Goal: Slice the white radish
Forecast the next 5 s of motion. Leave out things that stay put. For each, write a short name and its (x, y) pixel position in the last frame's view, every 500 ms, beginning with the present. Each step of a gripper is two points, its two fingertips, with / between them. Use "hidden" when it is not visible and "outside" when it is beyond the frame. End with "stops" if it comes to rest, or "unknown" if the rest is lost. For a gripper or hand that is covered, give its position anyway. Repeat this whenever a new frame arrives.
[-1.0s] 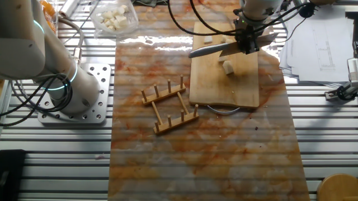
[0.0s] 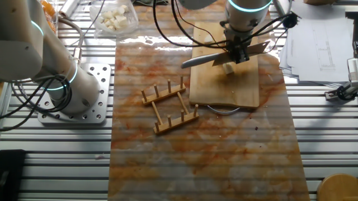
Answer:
steel kitchen knife: (227, 57) (235, 56) (235, 55) (229, 60) (227, 63) (234, 59) (235, 54) (235, 54) (235, 55) (233, 56) (229, 58)
gripper: (232, 60)/(233, 60) (241, 59)/(241, 59) (241, 58)/(241, 59) (236, 61)/(236, 61) (233, 66)/(233, 66) (239, 63)/(239, 63) (241, 56)/(241, 56) (241, 56)/(241, 56) (241, 56)/(241, 57) (238, 59)/(238, 59) (233, 62)/(233, 62)

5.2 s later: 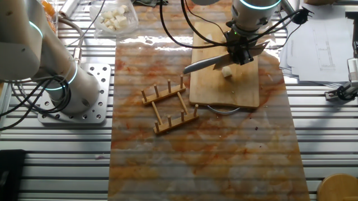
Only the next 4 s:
steel kitchen knife: (227, 59) (226, 61) (228, 65) (235, 59) (237, 54) (237, 45) stops
white radish chunk: (227, 71) (227, 71) (227, 71) (232, 66) (231, 63) stops
gripper: (232, 62)/(232, 62) (232, 64)/(232, 64) (234, 67)/(234, 67) (242, 62)/(242, 62) (245, 56)/(245, 56) (244, 48)/(244, 49) stops

